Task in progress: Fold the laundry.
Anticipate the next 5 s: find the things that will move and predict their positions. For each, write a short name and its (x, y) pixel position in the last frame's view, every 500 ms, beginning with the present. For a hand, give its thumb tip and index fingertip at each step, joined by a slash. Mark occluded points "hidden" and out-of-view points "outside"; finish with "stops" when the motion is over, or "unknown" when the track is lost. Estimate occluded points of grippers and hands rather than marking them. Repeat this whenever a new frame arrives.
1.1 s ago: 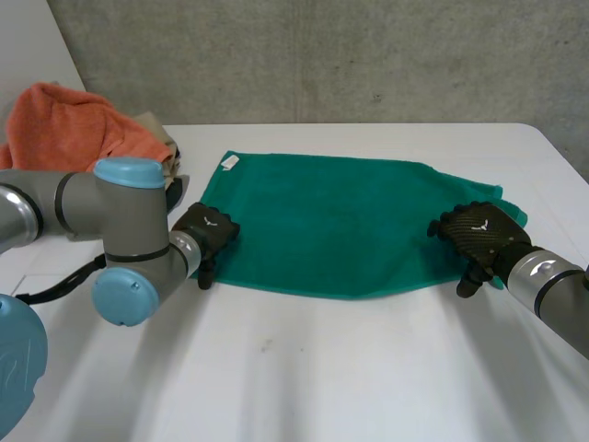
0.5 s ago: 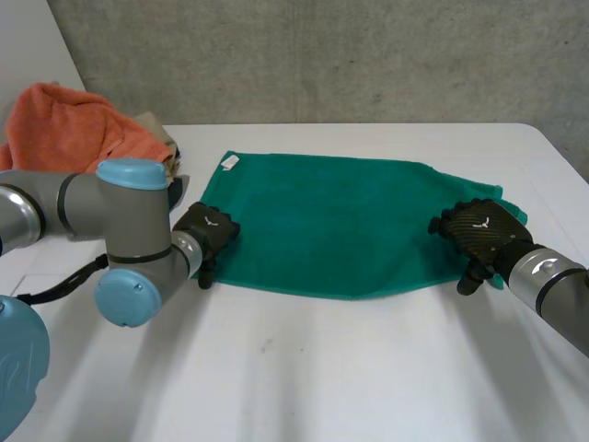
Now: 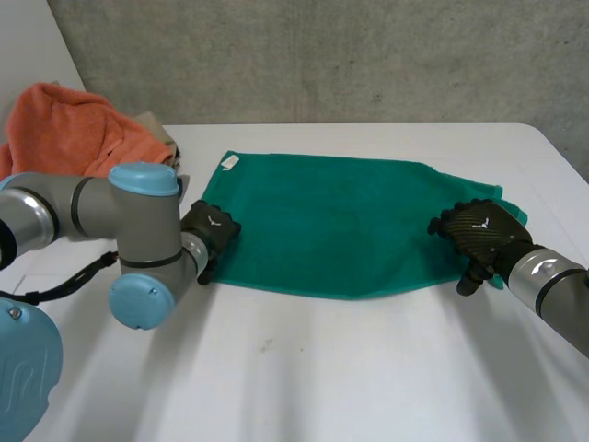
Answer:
green towel: (345, 226) (345, 226) (345, 226) (348, 218) (344, 216) (339, 219) (339, 219) (340, 219) (345, 217) (332, 207) (293, 192)
left black-gloved robot hand: (203, 282)/(236, 239) (204, 278)/(236, 242) (204, 275)/(232, 250) (199, 224)/(217, 204) (196, 221)/(215, 183) (195, 260)/(222, 212) (196, 277)/(224, 240) (201, 274)/(226, 246) (200, 245)/(217, 229) (190, 174)/(205, 156) (177, 75)/(195, 60)
right black-gloved robot hand: (464, 291)/(432, 231) (462, 293)/(429, 234) (461, 293)/(428, 235) (464, 288)/(430, 228) (459, 294)/(426, 232) (453, 303)/(421, 240) (455, 302)/(423, 241) (455, 303)/(421, 241) (455, 302)/(423, 241) (446, 304)/(416, 247) (420, 310)/(394, 262)

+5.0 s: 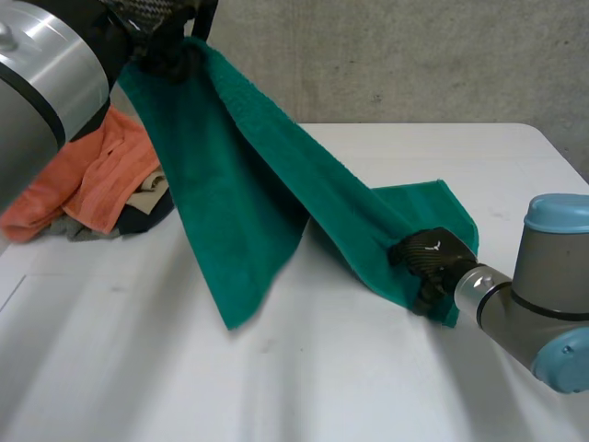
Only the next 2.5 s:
green towel: (293, 192) (281, 182) (331, 245) (334, 252) (337, 259) (339, 265)
left black-gloved robot hand: (177, 75)/(195, 60) (150, 75)/(170, 60) (147, 236)/(166, 219) (143, 266)/(162, 249) (139, 296)/(159, 280) (136, 320)/(156, 304)
right black-gloved robot hand: (420, 310)/(394, 262) (450, 277)/(431, 259) (547, 221)/(526, 210) (557, 258)/(535, 247) (568, 295)/(544, 284) (576, 324)/(551, 313)

